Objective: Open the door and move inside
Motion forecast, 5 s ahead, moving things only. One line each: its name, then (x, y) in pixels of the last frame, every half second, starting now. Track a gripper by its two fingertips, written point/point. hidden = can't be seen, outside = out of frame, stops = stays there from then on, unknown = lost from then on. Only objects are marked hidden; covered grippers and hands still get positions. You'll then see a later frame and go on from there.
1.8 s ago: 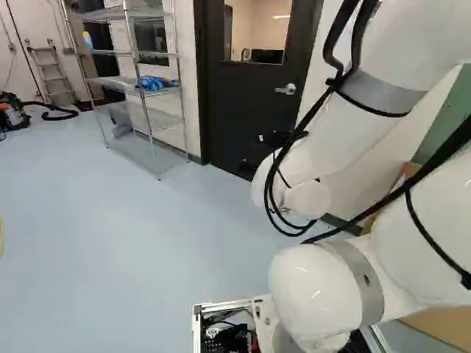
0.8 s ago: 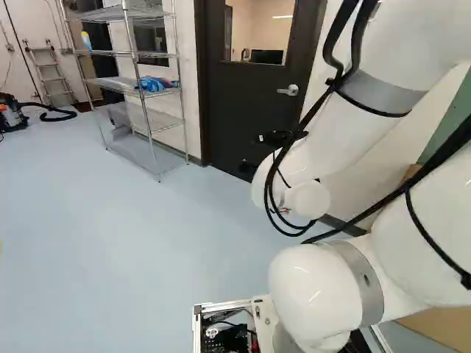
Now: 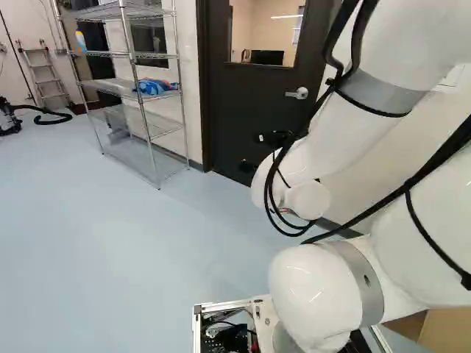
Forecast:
black door with window: (259, 93) (256, 96) (249, 99) (240, 101) (230, 104) (218, 107) (206, 109) (206, 113) stops
robot's right gripper: (244, 160)/(276, 158) (244, 160)/(276, 158) (244, 160)/(276, 158) (244, 160)/(276, 158) (244, 160)/(276, 158) (244, 160)/(276, 158) (244, 160)/(276, 158) (244, 160)/(276, 158) (243, 159)/(274, 157) (242, 149)/(273, 148) (241, 137)/(271, 136)

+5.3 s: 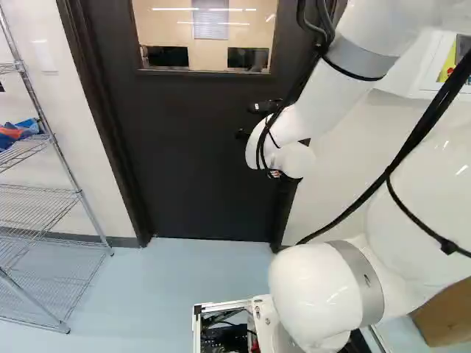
robot's right gripper: (240, 130)/(271, 129) (241, 121)/(272, 120) (241, 111)/(272, 111) (240, 104)/(272, 104) (239, 105)/(269, 105) (237, 113)/(266, 113) (236, 121)/(265, 121) (236, 129)/(264, 128) (236, 132)/(264, 131) (237, 135)/(266, 134) (238, 128)/(267, 128)

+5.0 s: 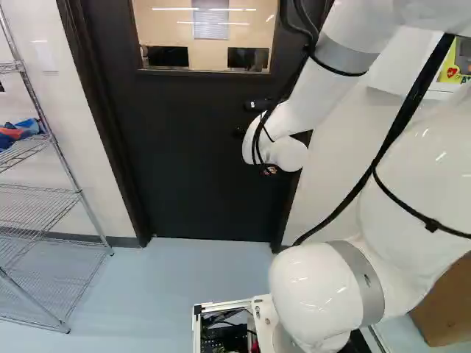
robot's right gripper: (238, 129)/(267, 128) (238, 121)/(268, 120) (239, 112)/(270, 112) (242, 104)/(274, 104) (248, 103)/(279, 103) (247, 110)/(276, 111) (246, 118)/(275, 119) (245, 126)/(274, 126) (251, 125)/(279, 128) (257, 120)/(283, 128) (256, 116)/(280, 126)

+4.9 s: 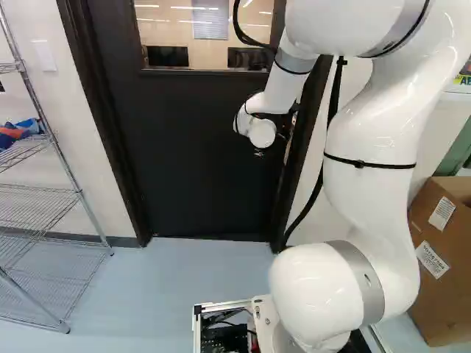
black door with window: (204, 113) (202, 111) (199, 110) (198, 109) (198, 109) (197, 108) (194, 107) (190, 105) (187, 104) stops
robot's right gripper: (257, 117)/(282, 127) (250, 114)/(273, 124) (243, 111)/(265, 120) (236, 110)/(258, 119) (222, 111)/(246, 117) (204, 113)/(227, 115) (197, 111)/(221, 113) (194, 110)/(217, 112) (196, 113)/(220, 114) (199, 116)/(224, 117) (200, 119)/(226, 118)

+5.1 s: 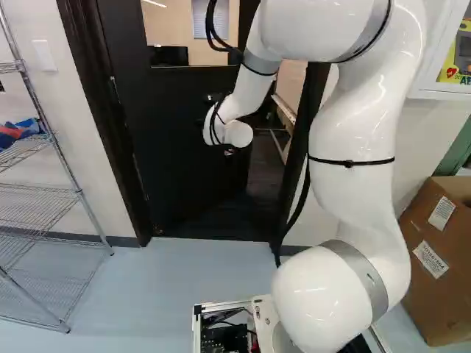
black door with window: (186, 104) (186, 104) (186, 104) (186, 104) (186, 104) (186, 104) (186, 104) (186, 105) (187, 107) (189, 111) (193, 115)
robot's right gripper: (200, 120)/(226, 119) (200, 126)/(226, 121) (207, 129)/(234, 124) (217, 132)/(245, 127) (228, 135)/(258, 131) (240, 137)/(271, 134) (247, 138)/(278, 135) stops

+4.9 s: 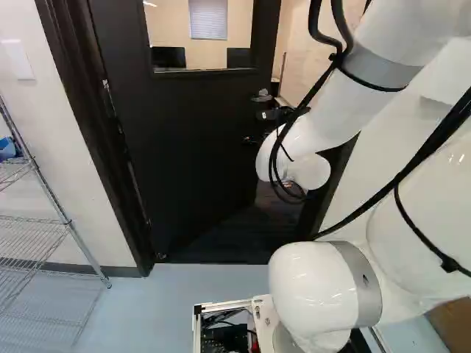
black door with window: (192, 114) (196, 117) (201, 119) (207, 123) (210, 125) (213, 126) (213, 126) (213, 126) (213, 126) (213, 126) (210, 125)
robot's right gripper: (247, 138)/(278, 135) (247, 138)/(278, 135) (247, 138)/(278, 135) (247, 138)/(278, 135) (247, 138)/(278, 135) (245, 137)/(276, 134) (245, 135)/(276, 134) (249, 132)/(279, 135) (251, 130)/(280, 136) (243, 128)/(271, 134) (234, 126)/(262, 131)

